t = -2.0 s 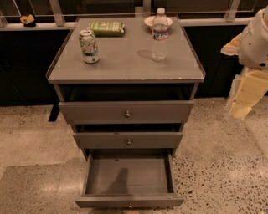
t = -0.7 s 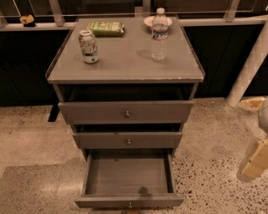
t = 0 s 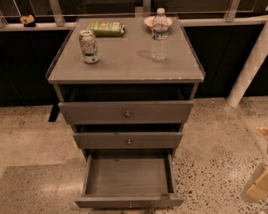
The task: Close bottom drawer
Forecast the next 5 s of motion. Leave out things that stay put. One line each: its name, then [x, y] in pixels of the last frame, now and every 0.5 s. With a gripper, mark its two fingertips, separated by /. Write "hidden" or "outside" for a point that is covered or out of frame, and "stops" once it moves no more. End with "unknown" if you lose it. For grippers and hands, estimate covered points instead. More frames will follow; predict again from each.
robot gripper with yellow fingers: [249, 199]/[257, 129] [233, 200]/[249, 139] [221, 199]/[243, 146] [220, 208]/[244, 156] outside outside outside outside outside outside outside

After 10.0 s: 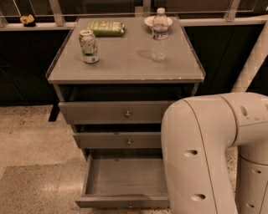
robot gripper with yellow fingers: outside outside outside outside outside outside outside [210, 150]/[218, 161] [207, 148]/[215, 159] [201, 144]/[210, 155] [196, 140]/[205, 150]

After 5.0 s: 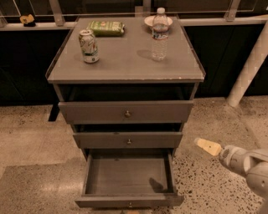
robot gripper with yellow fingers: [196, 140]/[205, 150] [184, 133]/[193, 143] [185, 138]/[193, 146] [182, 137]/[189, 148] [177, 141]/[184, 158] [172, 146]/[181, 168] [172, 148]/[180, 171] [171, 160]/[181, 189] [169, 172]/[177, 206] [169, 181]/[177, 212] [170, 188]/[178, 212]

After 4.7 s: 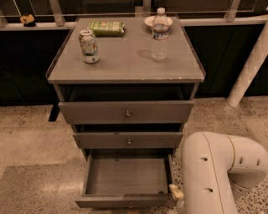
gray bottom drawer: [130, 178] [130, 178] [130, 179] [130, 180] [130, 180] [130, 181] [130, 181] [130, 180] [130, 175] [130, 170] [130, 170]
robot gripper with yellow fingers: [170, 185]/[178, 212] [170, 190]/[178, 212] [170, 194]/[179, 212] [170, 198]/[179, 212] [171, 204]/[180, 212] [172, 209]/[181, 212] [171, 211]/[179, 212] [169, 209]/[176, 212] [169, 200]/[176, 212] [170, 194]/[177, 212] [170, 192]/[176, 212]

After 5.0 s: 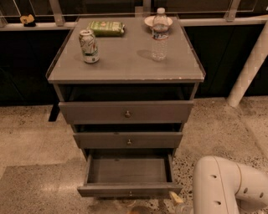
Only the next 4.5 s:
gray bottom drawer: [130, 170] [130, 165] [130, 161] [130, 157] [130, 153] stops
robot gripper with yellow fingers: [170, 192]/[176, 212] [170, 185]/[174, 212] [169, 176]/[171, 206] [168, 167]/[169, 196] [167, 158]/[166, 186] [166, 158]/[164, 186] [165, 158]/[163, 186] [165, 167]/[163, 198] [165, 171]/[164, 202] [164, 166]/[162, 197]

